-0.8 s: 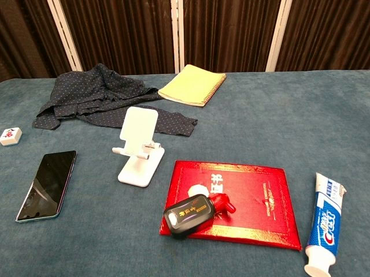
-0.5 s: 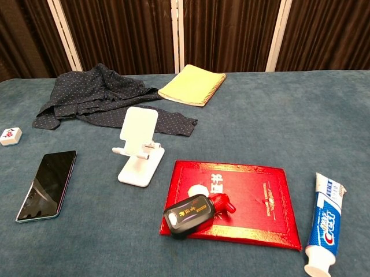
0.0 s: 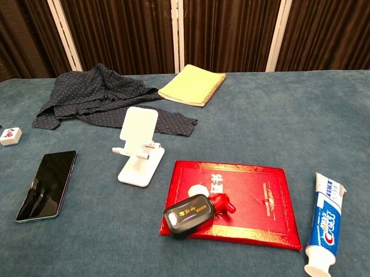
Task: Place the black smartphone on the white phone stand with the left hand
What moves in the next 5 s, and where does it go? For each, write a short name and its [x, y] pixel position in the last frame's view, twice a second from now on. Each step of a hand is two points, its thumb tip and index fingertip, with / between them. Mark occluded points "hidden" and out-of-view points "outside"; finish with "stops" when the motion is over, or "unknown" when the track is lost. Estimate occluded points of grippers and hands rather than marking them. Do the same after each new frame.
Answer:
black smartphone: [48, 185] [48, 185] [61, 182] [66, 181] [66, 181] [66, 181] [66, 181] [59, 178] [51, 155] [88, 96] [122, 90]
silver and black robot hand: outside [19, 208]/[42, 141] [40, 206]/[61, 140] [35, 200]/[64, 133] [15, 200]/[73, 143] [27, 201]/[90, 156] [41, 204]/[102, 169] [46, 205]/[93, 177] [46, 189]/[83, 161] [75, 122]/[115, 105] [105, 112]/[148, 107]

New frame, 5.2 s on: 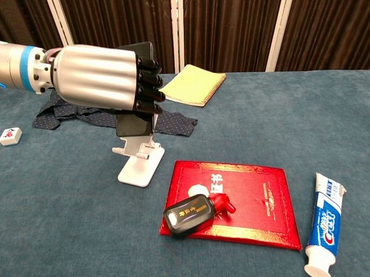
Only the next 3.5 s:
black smartphone: [135, 91] [141, 104] [140, 103] [135, 110] [135, 113] stops
silver and black robot hand: [116, 112]/[161, 111] [121, 120]/[164, 126] [119, 118]/[162, 126] [114, 124]/[156, 132] [111, 124]/[156, 136] [108, 114]/[175, 129] [109, 70]/[142, 22] [33, 97]/[52, 16]

